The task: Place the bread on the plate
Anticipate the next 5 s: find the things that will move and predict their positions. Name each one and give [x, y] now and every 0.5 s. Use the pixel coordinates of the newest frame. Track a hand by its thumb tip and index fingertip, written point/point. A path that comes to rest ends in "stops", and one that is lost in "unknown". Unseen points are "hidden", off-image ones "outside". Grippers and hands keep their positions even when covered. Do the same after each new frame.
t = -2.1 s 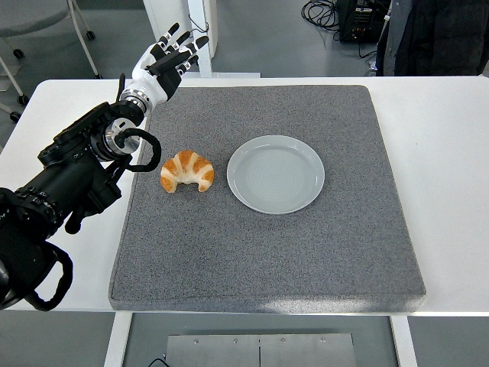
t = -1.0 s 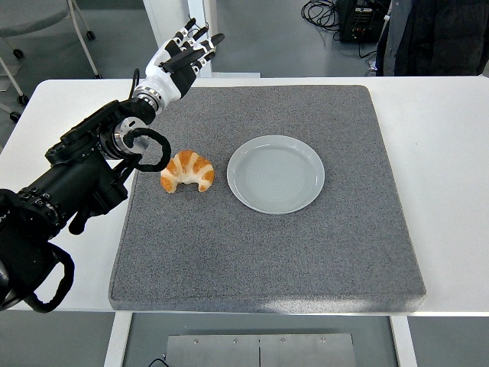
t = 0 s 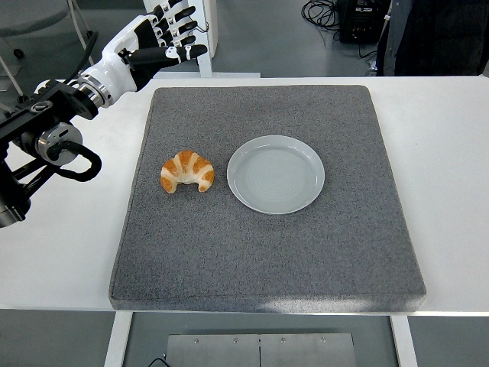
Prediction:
croissant bread: [187, 169] [187, 169] [187, 169] [187, 169] [187, 169] [187, 169] [187, 169] [189, 165] [186, 139] [180, 85] [198, 55]
left robot hand: [206, 49]/[183, 0] [201, 137]/[202, 60] [189, 170]/[202, 97] [185, 186]/[203, 119] [187, 188]/[203, 123] [188, 190]/[203, 125] [189, 186]/[204, 135] [193, 182]/[206, 150] [190, 155]/[204, 126] [185, 103]/[199, 71] [200, 74]/[219, 41]

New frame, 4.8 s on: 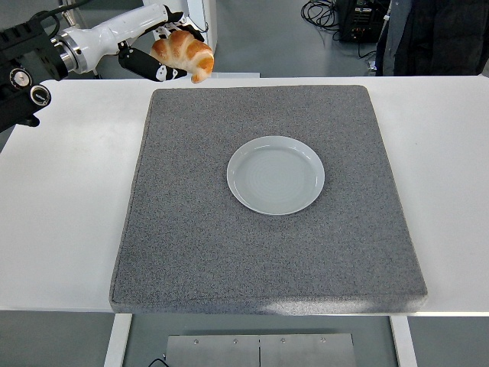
croissant bread: [183, 54] [222, 58] [284, 92] [296, 127] [288, 153] [279, 168] [272, 172] [269, 171] stops
left robot hand: [186, 73]/[203, 40] [222, 75]/[245, 44] [280, 108]/[309, 82] [292, 141]/[320, 120] [284, 165]/[311, 146] [275, 180]/[300, 161] [269, 184]/[293, 165] [267, 185]/[298, 154] [265, 180]/[304, 133] [262, 146]/[300, 81] [245, 86]/[258, 19]

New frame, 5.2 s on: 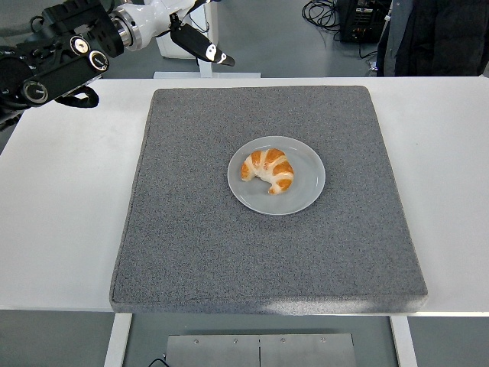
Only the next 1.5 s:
left robot hand: [234, 63]/[233, 0] outside outside [202, 9]/[170, 0]

